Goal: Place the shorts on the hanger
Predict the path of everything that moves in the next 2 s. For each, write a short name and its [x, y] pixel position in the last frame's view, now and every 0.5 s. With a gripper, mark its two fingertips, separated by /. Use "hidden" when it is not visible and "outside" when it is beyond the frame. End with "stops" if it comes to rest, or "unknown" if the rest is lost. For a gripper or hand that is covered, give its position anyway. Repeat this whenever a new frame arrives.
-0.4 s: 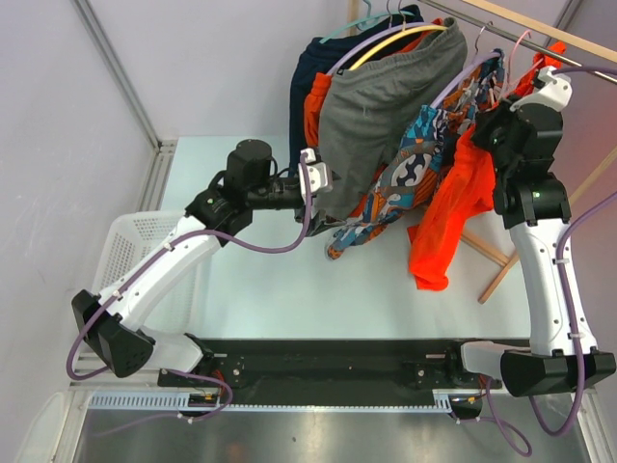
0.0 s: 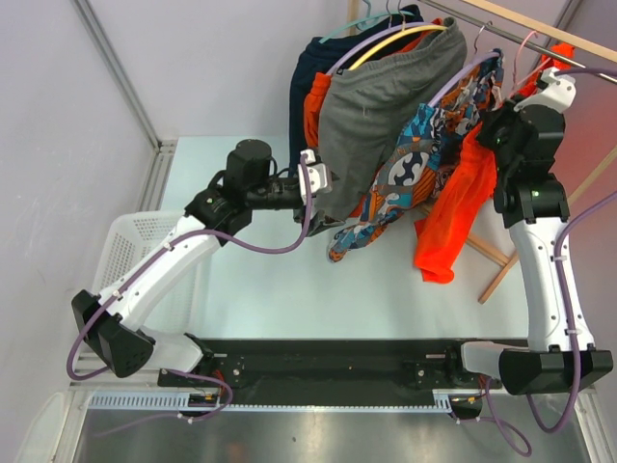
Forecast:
pink hanger: [517, 95] [508, 100] [500, 107] stops
robot's left gripper: [339, 180]/[345, 221] [325, 175]/[334, 212] [312, 172]/[324, 201] [262, 142]/[282, 158] [223, 179]/[249, 192]
robot's right gripper: [490, 114]/[490, 114] [485, 119]/[486, 119] [456, 110]/[483, 125] [457, 124]/[497, 128] [364, 184]/[391, 163]

